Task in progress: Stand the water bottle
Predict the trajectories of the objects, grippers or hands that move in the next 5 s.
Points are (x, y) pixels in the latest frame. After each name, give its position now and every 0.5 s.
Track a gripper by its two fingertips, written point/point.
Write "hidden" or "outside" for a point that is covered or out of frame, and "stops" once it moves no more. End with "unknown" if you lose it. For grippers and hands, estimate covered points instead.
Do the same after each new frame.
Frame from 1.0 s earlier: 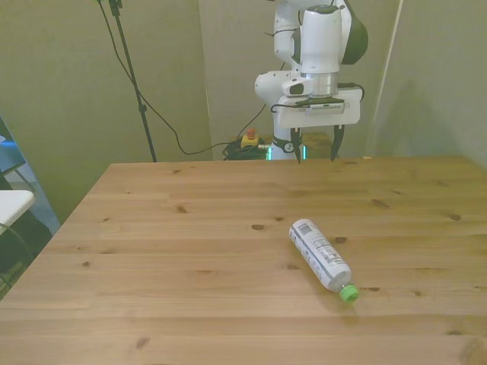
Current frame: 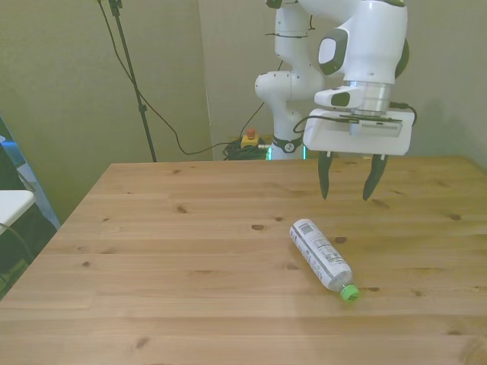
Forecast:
white bottle with green cap: (323, 258) (323, 258) (323, 258) (323, 258) (322, 258) (321, 259) (330, 256) (347, 247) (332, 218) (293, 211) (252, 226)
gripper: (325, 194)/(362, 195) (335, 237)/(378, 241) (331, 266)/(375, 272) (322, 284)/(366, 291) (315, 288)/(357, 295) (315, 290)/(348, 296) (321, 291)/(339, 295) (339, 281)/(352, 284) (329, 209)/(344, 213) (287, 182)/(300, 187) (230, 195)/(239, 201)

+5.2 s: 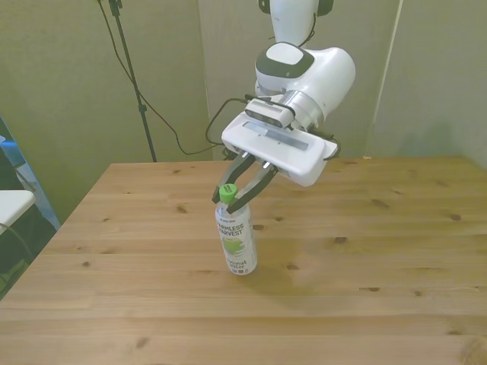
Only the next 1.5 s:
white bottle with green cap: (236, 233) (231, 243) (232, 244) (236, 243)
gripper: (218, 201)/(227, 208) (215, 212)/(224, 219) (215, 211)/(226, 220) (249, 190)/(280, 203)

